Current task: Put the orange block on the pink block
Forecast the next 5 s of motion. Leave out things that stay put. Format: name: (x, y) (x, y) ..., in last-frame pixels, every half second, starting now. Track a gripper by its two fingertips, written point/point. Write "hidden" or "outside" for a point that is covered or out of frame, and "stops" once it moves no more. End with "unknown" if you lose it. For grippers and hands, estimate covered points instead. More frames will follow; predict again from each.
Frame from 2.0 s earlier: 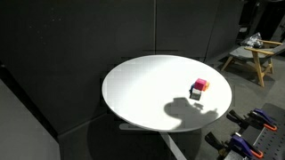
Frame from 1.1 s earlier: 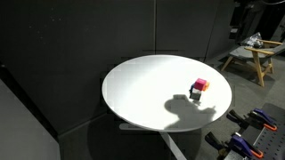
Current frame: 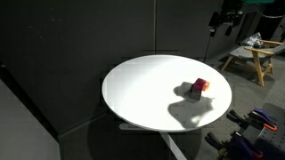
gripper: (227, 36)/(213, 37) (223, 41)/(207, 41) (217, 46)/(202, 45) (215, 49)/(200, 49) (215, 49)/(200, 49) (216, 52)/(201, 52) (218, 55)/(203, 55) (215, 60)/(201, 60) (213, 66)/(200, 66) (213, 70)/(199, 70) (212, 73)/(199, 73)

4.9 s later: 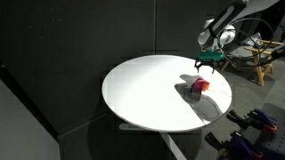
gripper: (212, 73)/(199, 72) (212, 77)/(199, 75) (212, 79)/(199, 77) (213, 81)/(199, 79) (213, 81)/(199, 79) (213, 82)/(200, 80) (213, 82)/(200, 79) (214, 83)/(201, 80) (214, 84)/(201, 81) (214, 84)/(201, 81) (212, 85)/(204, 83)

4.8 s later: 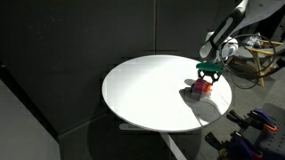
orange block: (206, 87) (206, 87) (209, 83) (213, 78) (217, 76) (218, 73) (219, 70) (218, 70) (218, 70) (216, 68) (215, 65)
gripper: (212, 85)/(203, 83) (212, 85)/(204, 83) (215, 82)/(207, 81) (219, 76)/(210, 75) (223, 72)/(213, 73) (225, 68)/(216, 70) (222, 65)/(214, 68) (221, 66)/(213, 69) (221, 66)/(213, 69) (219, 65)/(211, 67) (217, 60)/(210, 62)

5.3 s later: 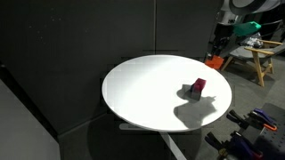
orange block: (214, 62) (212, 59) (207, 57) (204, 58) (203, 61) (203, 65) (203, 68) (203, 72) (203, 74) (203, 76) (202, 78)
gripper: (216, 58)/(210, 60) (214, 55)/(209, 57) (209, 52)/(204, 54) (204, 53)/(199, 56) (204, 56)/(199, 60) (204, 60)/(200, 64) (204, 63)/(200, 67) (204, 66)/(200, 71) (204, 69)/(201, 73) stops

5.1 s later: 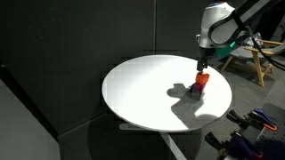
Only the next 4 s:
gripper: (206, 68)/(201, 74) (206, 68)/(200, 74) (206, 67)/(200, 74) (206, 62)/(200, 69) (214, 56)/(206, 63) (229, 54)/(220, 60) (235, 53)/(229, 58) (242, 50)/(237, 56) (245, 49)/(239, 55)

